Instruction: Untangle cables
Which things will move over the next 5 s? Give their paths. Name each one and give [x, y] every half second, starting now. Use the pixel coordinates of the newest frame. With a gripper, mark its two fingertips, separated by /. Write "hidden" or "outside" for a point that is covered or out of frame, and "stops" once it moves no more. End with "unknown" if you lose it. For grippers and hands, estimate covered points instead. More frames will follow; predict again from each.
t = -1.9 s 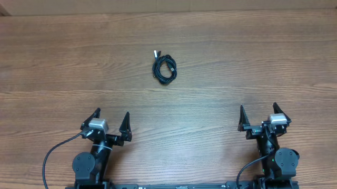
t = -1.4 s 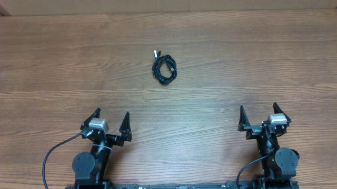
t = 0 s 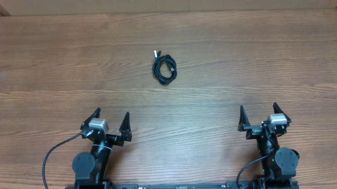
robot's right gripper: [244, 106]/[273, 104] [244, 106]/[273, 104] [244, 106]/[273, 104] [244, 106]/[273, 104] [244, 106]/[273, 104] [244, 106]/[273, 104] [244, 106]/[273, 104] [244, 106]/[273, 104] [244, 106]/[273, 104] [241, 106]/[270, 102] [238, 106]/[265, 100]

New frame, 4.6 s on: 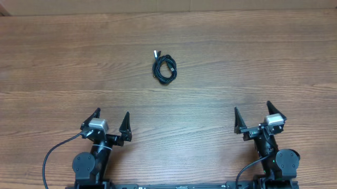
robot's left gripper: [101, 110]/[127, 113] [101, 110]/[127, 113] [101, 110]/[127, 113] [101, 110]/[127, 113] [101, 110]/[127, 113] [96, 110]/[123, 111] [93, 111]/[120, 111] stops
robot's right gripper: [238, 108]/[266, 103] [242, 102]/[270, 96] [231, 80]/[254, 73] [220, 79]/[236, 81] [215, 82]/[230, 87] [217, 82]/[234, 89] stops

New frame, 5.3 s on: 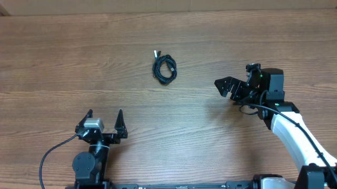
coiled black cable bundle: [164, 69] [164, 69] [164, 69] [164, 69] [164, 69] [164, 69] [164, 69] [164, 69] [164, 69] [167, 68] [172, 65]
robot's left gripper: [93, 111]/[120, 110] [92, 110]/[119, 110] [97, 106]/[125, 111] [94, 86]/[125, 93] [116, 79]/[139, 78] [140, 74]/[162, 77] [143, 76]/[164, 79] [142, 76]/[164, 79] [143, 73]/[165, 73] [157, 80]/[167, 79] [161, 75]/[161, 75]

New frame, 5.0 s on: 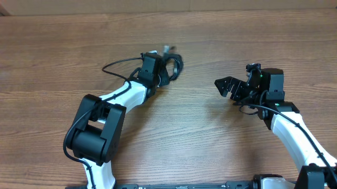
coiled black cable bundle: [172, 65] [171, 81] [171, 81] [171, 81] [171, 81] [171, 81] [171, 81] [171, 81] [165, 88] [152, 103] [156, 101]
robot's left gripper: [161, 75]/[161, 75] [147, 83]/[154, 85] [144, 82]/[159, 85] [155, 91]/[155, 91] [142, 89]/[155, 89] [146, 87]/[154, 85] [148, 88]/[156, 85] [150, 88]/[157, 86] [157, 88]/[157, 88] [135, 100]/[135, 100] [144, 95]/[144, 95]

